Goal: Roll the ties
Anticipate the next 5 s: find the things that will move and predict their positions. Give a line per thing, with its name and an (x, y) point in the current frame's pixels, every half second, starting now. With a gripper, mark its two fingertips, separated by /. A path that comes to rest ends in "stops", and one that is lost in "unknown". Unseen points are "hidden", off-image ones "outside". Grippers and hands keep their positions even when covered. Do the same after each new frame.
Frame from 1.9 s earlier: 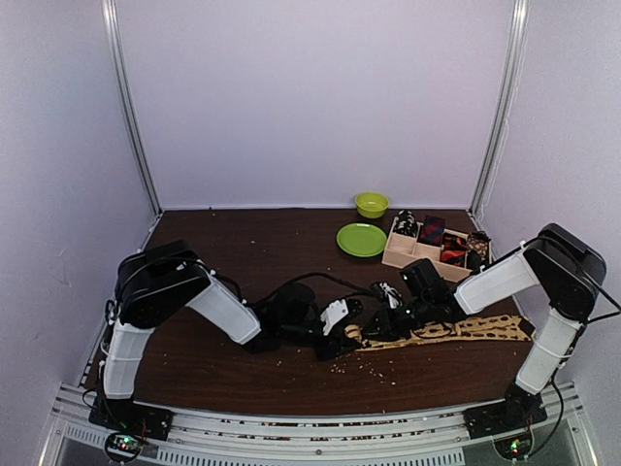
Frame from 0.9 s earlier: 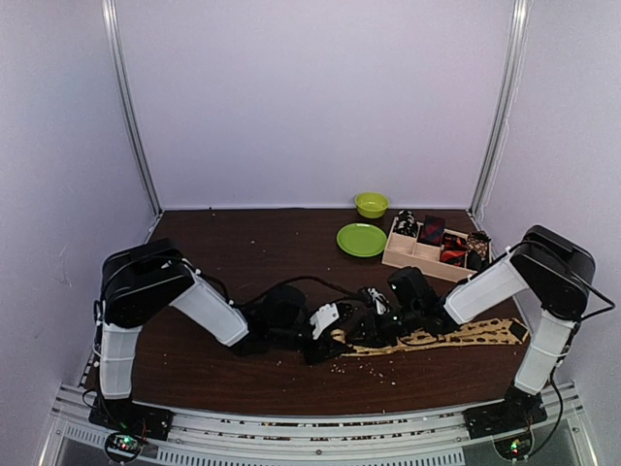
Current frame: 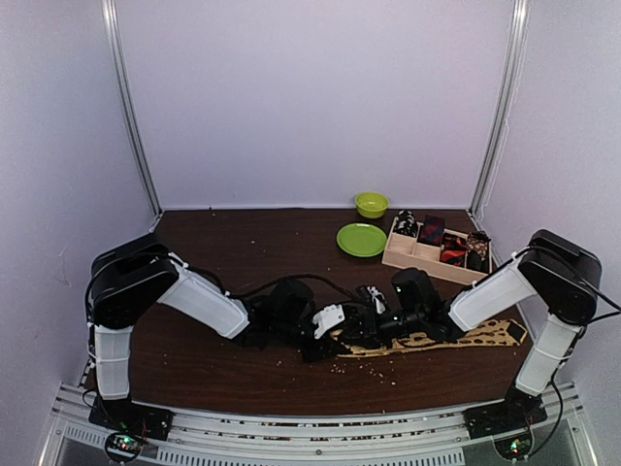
robot's left gripper: (343, 341)/(346, 352) (339, 338)/(344, 357) (339, 336)/(345, 359) (354, 338)/(356, 355) (354, 344)/(355, 354) (353, 344)/(355, 354) (348, 339)/(353, 360) (363, 336)/(367, 348) (351, 339)/(353, 350) (351, 339)/(353, 350) (346, 334)/(351, 356)
robot's right gripper: (339, 340)/(340, 340) (345, 344)/(345, 345) (358, 345)/(358, 346) (361, 346)/(362, 346) (360, 331)/(368, 335) (362, 341)/(363, 341) (370, 344)/(370, 344) (366, 342)/(366, 342) (359, 334)/(368, 337) (346, 336)/(352, 339) (354, 339)/(355, 340)

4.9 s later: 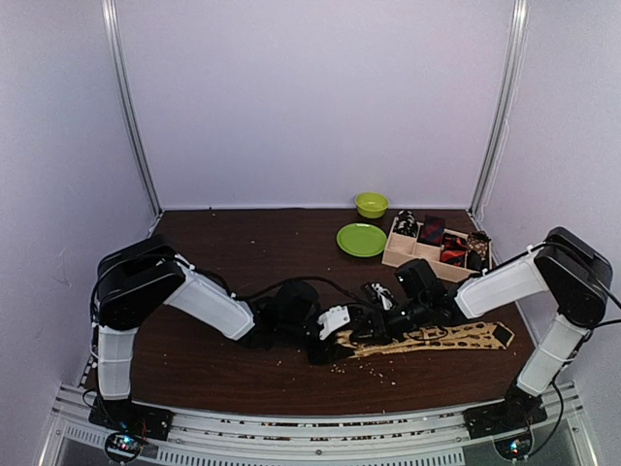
yellow patterned tie: (429, 338) (430, 338) (430, 338) (424, 342) (423, 343) (425, 342) (426, 342) (419, 344) stops
robot's left gripper: (347, 335)/(352, 355) (350, 336)/(356, 358) (363, 338)/(366, 349) (351, 341)/(353, 353) (351, 341)/(353, 354) (348, 338)/(354, 362) (367, 338)/(372, 357) (348, 345)/(351, 358) (348, 345)/(351, 358) (342, 338)/(348, 364) (352, 331)/(360, 361)
robot's right gripper: (352, 339)/(352, 339) (368, 341)/(368, 341) (369, 341)/(369, 341) (362, 333)/(373, 338) (356, 338)/(357, 338) (372, 343)/(372, 343) (373, 343)/(373, 343) (362, 335)/(373, 337) (345, 344)/(354, 348) (358, 345)/(359, 346) (377, 350)/(378, 350)

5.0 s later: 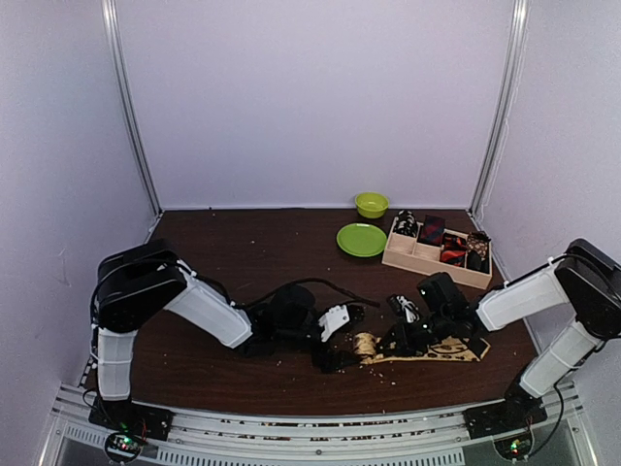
yellow patterned tie: (418, 347) (412, 343) (408, 342) (408, 342) (408, 342) (408, 342) (405, 342) (406, 342) (403, 340) (399, 340) (398, 341)
robot's left gripper: (354, 331)/(361, 361) (360, 338)/(364, 357) (358, 345)/(360, 358) (357, 344)/(360, 358) (357, 344)/(360, 358) (357, 343)/(361, 360) (327, 303)/(344, 340) (333, 310)/(348, 346) (358, 329)/(368, 356) (359, 340)/(363, 353) (357, 342)/(361, 354)
robot's right gripper: (377, 350)/(378, 350) (364, 345)/(365, 345) (365, 337)/(376, 339) (359, 344)/(361, 345) (359, 338)/(367, 341) (360, 342)/(360, 342) (363, 341)/(364, 342) (371, 342)/(372, 343) (369, 343)/(370, 343) (365, 341)/(370, 342) (407, 318)/(417, 323)

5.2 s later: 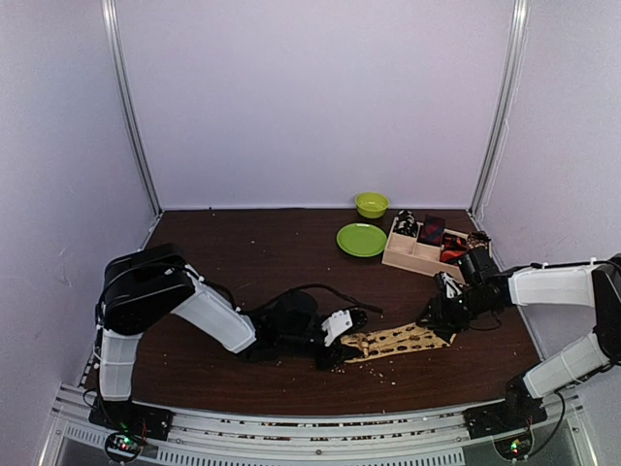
robot's right gripper: (417, 322)/(428, 326) (420, 323)/(429, 325) (425, 320)/(426, 321) (432, 315)/(432, 315) (436, 322)/(436, 322) (438, 325)/(439, 325) (442, 335)/(442, 335) (434, 310)/(449, 318) (379, 318)/(392, 324) (348, 334)/(358, 338) (351, 339)/(362, 343)

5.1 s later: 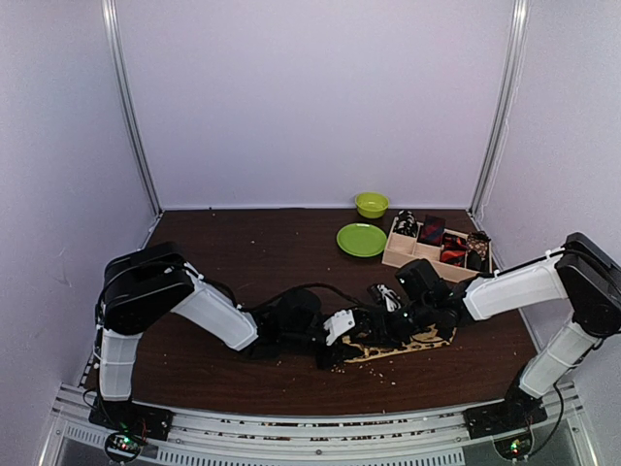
yellow patterned tie: (399, 340) (398, 340) (395, 341) (398, 340) (400, 339) (396, 340) (388, 343) stops
robot's left gripper: (359, 343)/(362, 354) (358, 343)/(361, 355) (346, 341)/(352, 365) (355, 334)/(364, 359) (366, 330)/(376, 354) (374, 336)/(377, 349) (361, 341)/(364, 353) (361, 341)/(365, 353) (360, 337)/(364, 355) (352, 334)/(359, 361) (366, 329)/(375, 353)
robot's right gripper: (352, 340)/(363, 343) (353, 341)/(354, 341) (359, 340)/(360, 340) (379, 344)/(379, 345) (380, 345)/(380, 345) (377, 344)/(377, 345) (372, 327)/(382, 331) (371, 338)/(371, 339) (371, 338)/(372, 338) (382, 344)/(382, 344) (376, 341)/(376, 341)

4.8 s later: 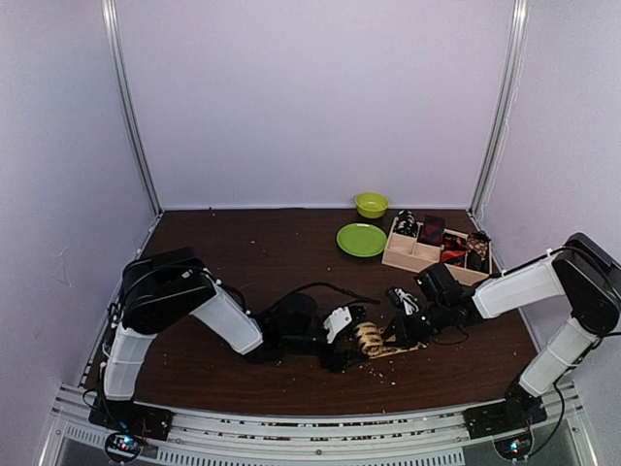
yellow patterned tie: (389, 340) (382, 337) (383, 338) (384, 338) (383, 338) (383, 337) (386, 334) (381, 335) (370, 340) stops
robot's left gripper: (359, 332)/(368, 358) (370, 331)/(377, 346) (368, 335)/(372, 349) (367, 337)/(371, 350) (365, 333)/(370, 351) (370, 325)/(376, 349) (378, 321)/(386, 349) (373, 325)/(381, 349) (364, 334)/(368, 349) stops
robot's right gripper: (380, 343)/(380, 343) (372, 340)/(372, 340) (380, 328)/(387, 330) (367, 329)/(374, 335) (368, 333)/(369, 333) (380, 332)/(381, 333) (390, 336)/(390, 336) (378, 336)/(379, 336) (380, 334)/(387, 336) (366, 335)/(375, 339) (363, 328)/(370, 332)

